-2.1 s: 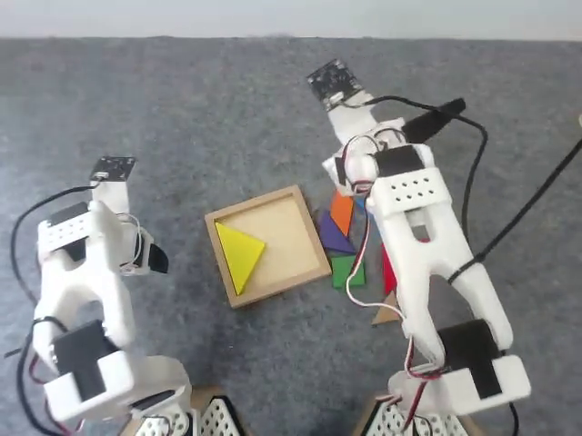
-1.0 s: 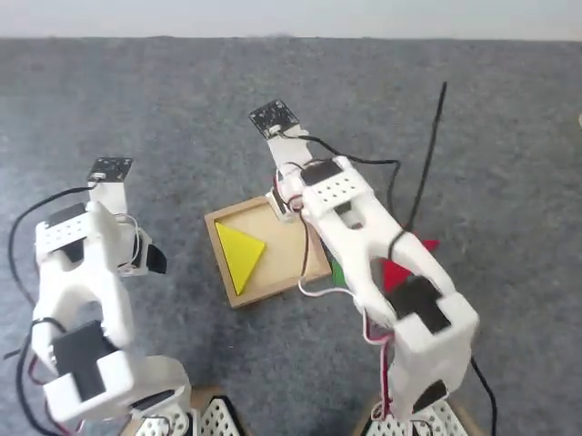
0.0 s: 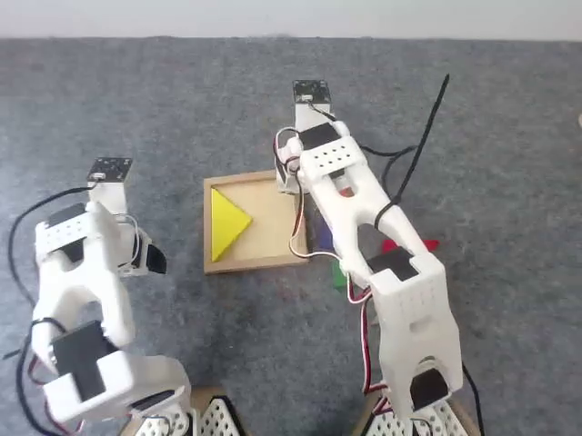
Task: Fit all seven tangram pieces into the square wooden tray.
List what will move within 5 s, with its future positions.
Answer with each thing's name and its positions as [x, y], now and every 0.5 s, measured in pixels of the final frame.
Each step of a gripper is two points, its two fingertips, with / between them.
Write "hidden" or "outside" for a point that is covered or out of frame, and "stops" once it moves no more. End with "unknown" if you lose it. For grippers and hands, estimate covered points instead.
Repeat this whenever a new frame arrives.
right gripper: [298, 184]/[310, 184] [333, 198]/[351, 198] [368, 212]/[393, 212] [395, 224]/[424, 226] [390, 232]/[417, 241] [385, 238]/[411, 254] [384, 238]/[406, 259] [384, 237]/[406, 258] [384, 237]/[406, 257] [388, 235]/[406, 252] [392, 234]/[407, 245]

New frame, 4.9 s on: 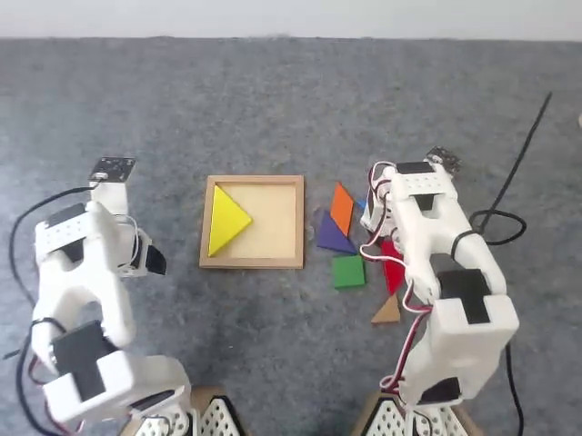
large red triangle: [402, 256] [411, 241] hidden hidden [256, 194] stops
orange parallelogram: [342, 209] [342, 209] hidden [342, 209] [342, 209] [342, 209] [342, 209] [342, 209] [342, 209] [341, 209] [322, 217]
right gripper: [391, 236]/[406, 249] [397, 223]/[413, 227] [313, 198]/[325, 186] [276, 197]/[279, 182] [260, 196]/[258, 176] [287, 184]/[293, 163] [323, 182]/[339, 165] [341, 204]/[362, 194] [340, 206]/[363, 205] [334, 199]/[355, 203] [335, 200]/[352, 203]

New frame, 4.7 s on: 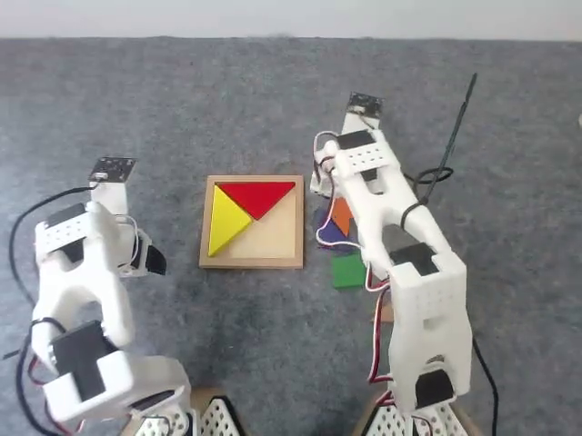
large red triangle: [256, 195] [256, 195] [255, 195] [255, 195] hidden [255, 195] [255, 195] [255, 195] [252, 194] [245, 191] [241, 190]
orange parallelogram: [341, 210] [309, 223] [277, 235] [277, 235] [278, 235] [280, 235] hidden hidden hidden hidden [270, 218]
left gripper: [118, 270]/[164, 271] [118, 270]/[164, 271] [118, 270]/[164, 271] [118, 270]/[164, 271] [121, 274]/[159, 275] [127, 279]/[157, 282] stops
right gripper: [334, 197]/[353, 202] [335, 201]/[352, 203] [336, 205]/[351, 205] [275, 230]/[289, 215] [270, 236]/[283, 223] [274, 243]/[286, 231] [267, 256]/[277, 244] [273, 252]/[283, 241] [282, 242]/[293, 232] [290, 226]/[301, 217] [289, 219]/[301, 211]

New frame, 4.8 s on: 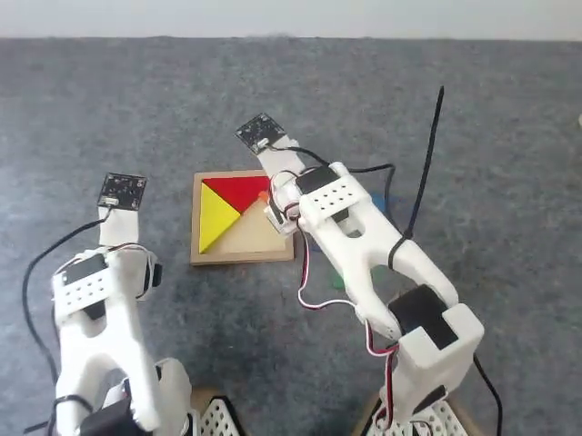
orange parallelogram: [270, 218] hidden hidden hidden hidden [270, 218] hidden hidden [258, 215] hidden [261, 213]
left gripper: [128, 281]/[158, 283] [128, 281]/[158, 283] [128, 281]/[158, 283] [130, 280]/[159, 282] [138, 275]/[162, 277] [180, 262]/[200, 266] [254, 242]/[272, 248] [254, 233]/[272, 237] [252, 220]/[268, 223] [251, 214]/[267, 217] [259, 211]/[274, 214]
right gripper: [295, 216]/[306, 208] [281, 224]/[292, 215] [267, 232]/[278, 223] [261, 234]/[272, 224] [286, 209]/[298, 201] [331, 210]/[344, 204] [391, 242]/[406, 239] stops

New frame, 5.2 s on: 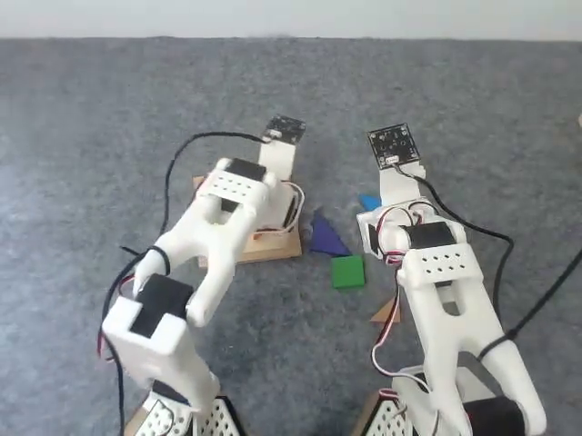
orange parallelogram: [261, 213] [261, 213] [271, 213] [274, 213] [275, 213] [277, 215] [277, 216] hidden [282, 218] stops
left gripper: [263, 210]/[277, 213] [242, 210]/[257, 211] [251, 203]/[264, 205] [246, 199]/[260, 201] [249, 200]/[263, 201] [259, 193]/[272, 196] [262, 187]/[275, 190] [273, 230]/[286, 234] [262, 213]/[275, 215] [257, 206]/[270, 209] [259, 213]/[272, 215]

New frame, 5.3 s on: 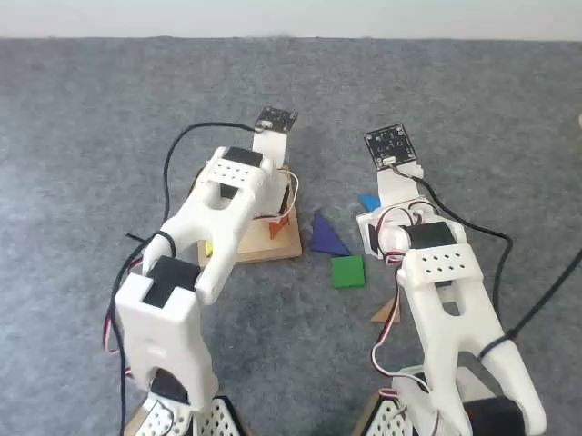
orange parallelogram: [278, 213] [278, 213] hidden hidden hidden hidden [274, 196] stops
left gripper: [262, 200]/[275, 203] [258, 204]/[271, 207] [265, 223]/[277, 226] [270, 217]/[283, 221] [258, 210]/[271, 213] [241, 205]/[254, 208] [225, 199]/[237, 202] [177, 232]/[190, 233] [141, 268]/[154, 268] stops
right gripper: [391, 240]/[406, 237] [391, 240]/[406, 237] [391, 240]/[406, 237] [391, 240]/[406, 237] [391, 240]/[406, 237] [391, 240]/[406, 237] [391, 241]/[406, 236] [362, 243]/[376, 238] [326, 246]/[338, 240] [305, 248]/[317, 241] [297, 239]/[310, 233]

